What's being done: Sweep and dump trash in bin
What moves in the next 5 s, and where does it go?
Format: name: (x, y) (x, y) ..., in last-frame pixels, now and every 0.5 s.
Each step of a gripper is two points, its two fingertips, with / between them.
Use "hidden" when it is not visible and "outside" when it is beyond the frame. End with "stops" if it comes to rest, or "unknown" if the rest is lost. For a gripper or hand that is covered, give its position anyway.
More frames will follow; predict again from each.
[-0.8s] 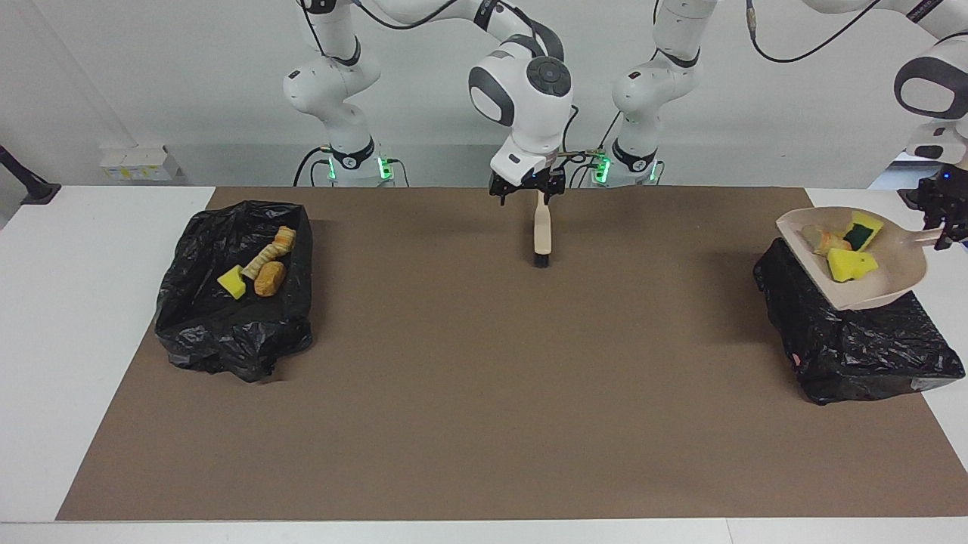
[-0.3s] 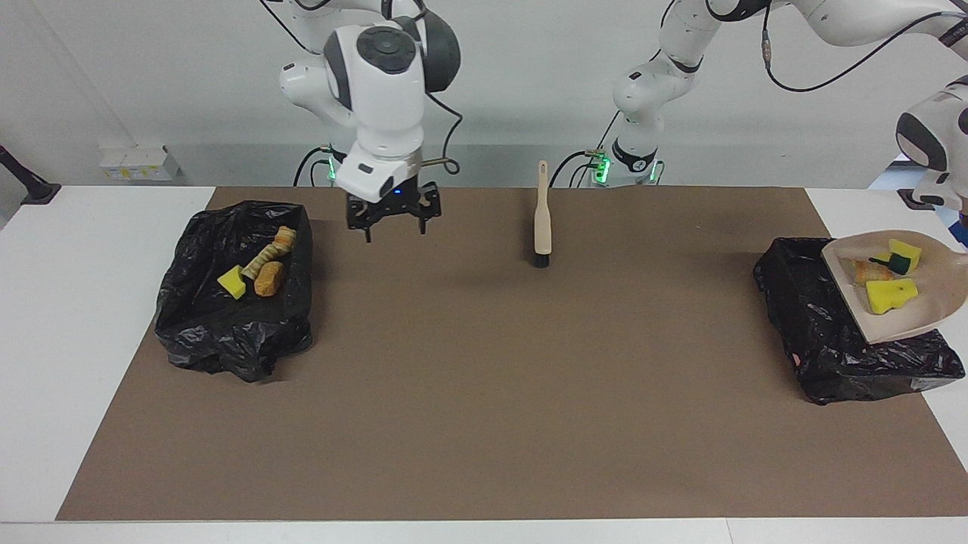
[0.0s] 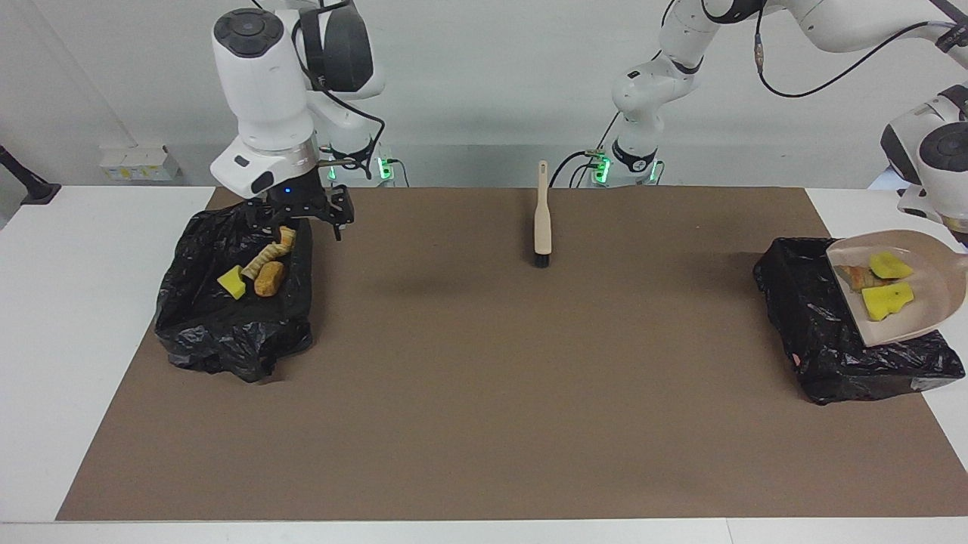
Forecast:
beige dustpan: (903, 286) (913, 266) (921, 255) (924, 251) (922, 247) (911, 253) (912, 245) (849, 258) (747, 287) (666, 315) (600, 348)
yellow and green sponge: (889, 264) (857, 262) stops
yellow sponge piece: (886, 301) (903, 284) (910, 274) (913, 268) (905, 264) (872, 274) (876, 286) (873, 291) stops
ridged golden pastry: (862, 278) (848, 287) stops
robot's left gripper: outside outside outside outside outside outside outside (902, 202)/(914, 216) (783, 246)/(795, 258) (694, 265)/(706, 275) (620, 287)/(634, 293)
robot's right gripper: (279, 240)/(335, 238) (225, 227)/(280, 229) (236, 219)/(288, 221) stops

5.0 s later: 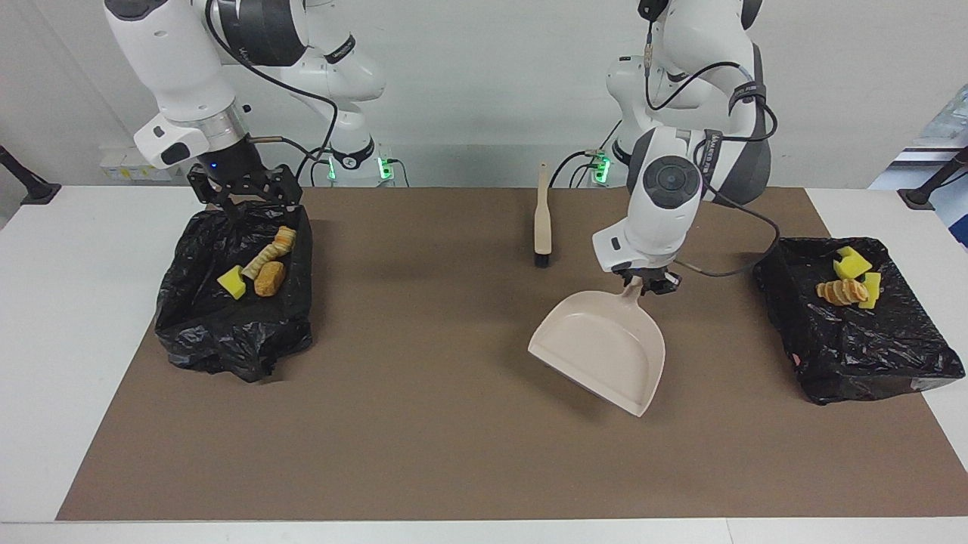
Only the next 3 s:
beige dustpan: (600, 348) (591, 357) (577, 367) (565, 374) stops
robot's left gripper: (622, 286)/(637, 292) (580, 298)/(596, 300) (557, 309)/(573, 310) (552, 313)/(576, 314) (571, 308)/(616, 309) (662, 241)/(715, 245) (725, 175)/(783, 180)

